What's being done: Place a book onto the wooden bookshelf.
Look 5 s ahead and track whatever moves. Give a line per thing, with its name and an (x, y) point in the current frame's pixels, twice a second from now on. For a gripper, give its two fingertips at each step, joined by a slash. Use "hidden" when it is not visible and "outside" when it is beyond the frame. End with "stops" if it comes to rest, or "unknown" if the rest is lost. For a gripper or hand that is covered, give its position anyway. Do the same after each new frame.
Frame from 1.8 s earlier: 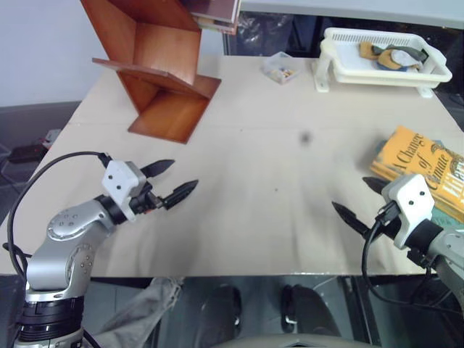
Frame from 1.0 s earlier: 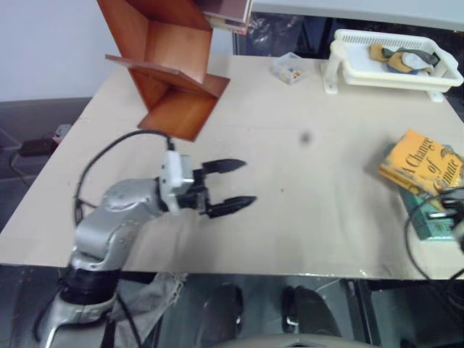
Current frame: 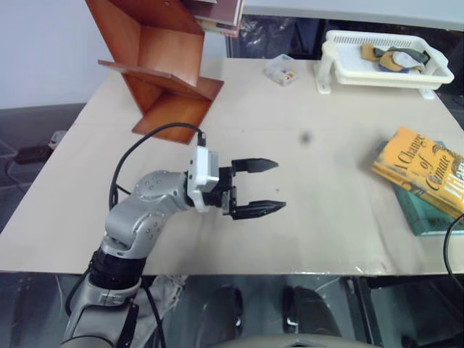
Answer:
orange hardcover book: (433, 173) (434, 173) (434, 173) (428, 170) (422, 167) (411, 161) (390, 150) (374, 144) (354, 136) (349, 134) (348, 134)
teal hardcover book: (429, 189) (430, 189) (431, 189) (426, 186) (421, 184) (410, 179) (396, 174) (382, 170) (358, 163) (350, 160) (348, 158)
left gripper: (278, 165)/(286, 204) (277, 165)/(285, 204) (275, 167)/(285, 204) (273, 166)/(284, 203) (271, 166)/(282, 202) (269, 166)/(280, 202) (265, 164)/(277, 200) (263, 164)/(275, 200) (262, 165)/(275, 200) (261, 163)/(274, 199) (258, 162)/(272, 197)
right gripper: outside outside outside outside outside outside (423, 177)/(424, 173) (416, 173)/(418, 169) (393, 168)/(395, 165) (380, 180)/(381, 177) (377, 162)/(378, 159)

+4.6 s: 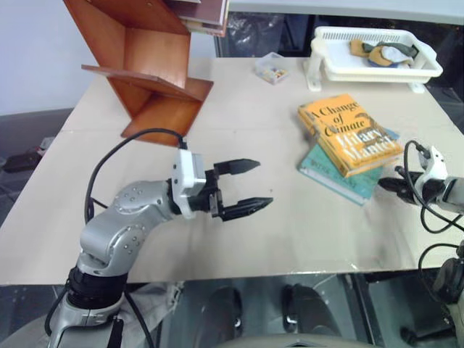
orange hardcover book: (349, 134) (348, 134) (346, 133) (337, 132) (325, 134) (326, 136) (329, 136) (328, 136) (336, 136) (338, 136) (335, 141)
teal hardcover book: (349, 159) (348, 158) (346, 156) (343, 155) (341, 154) (347, 156) (350, 156) (349, 156) (356, 158) stops
left gripper: (260, 163)/(273, 199) (257, 162)/(272, 197) (254, 160)/(270, 195) (253, 159)/(269, 194) (253, 159)/(269, 194) (251, 155)/(268, 186) (259, 142)/(277, 160) (293, 136)/(296, 139) (309, 134)/(307, 146) (315, 141)/(312, 149) (313, 146)/(310, 152)
right gripper: (378, 183)/(379, 180) (377, 157)/(377, 153) (375, 131)/(376, 127) (366, 125)/(367, 120) (356, 134)/(357, 130) (363, 133)/(365, 130) (332, 179)/(356, 160) (321, 194)/(357, 172) (320, 179)/(361, 161) (323, 176)/(365, 159) (323, 177)/(365, 160)

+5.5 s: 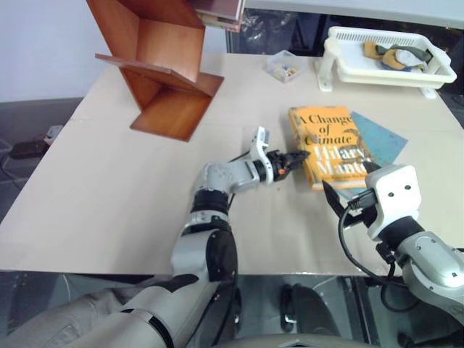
orange hardcover book: (331, 147) (325, 150) (332, 149) (330, 147) (328, 144) (312, 122) (278, 80) (185, 42) (156, 60) (149, 59) (145, 59)
left gripper: (310, 153)/(307, 159) (305, 152)/(303, 164) (311, 141)/(308, 151) (309, 142)/(306, 150) (306, 144)/(305, 150) (284, 126)/(284, 133) (239, 91)/(245, 103) (157, 28)/(164, 43) (139, 46)/(142, 57) (100, 21)/(128, 57) (102, 44)/(137, 86)
right gripper: (322, 181)/(362, 162) (322, 183)/(361, 165) (318, 183)/(358, 164) (321, 187)/(361, 168) (324, 190)/(364, 172) (321, 190)/(360, 170) (314, 185)/(349, 161) (294, 162)/(325, 128) (283, 135)/(315, 99) (287, 149)/(317, 115) (291, 161)/(319, 128)

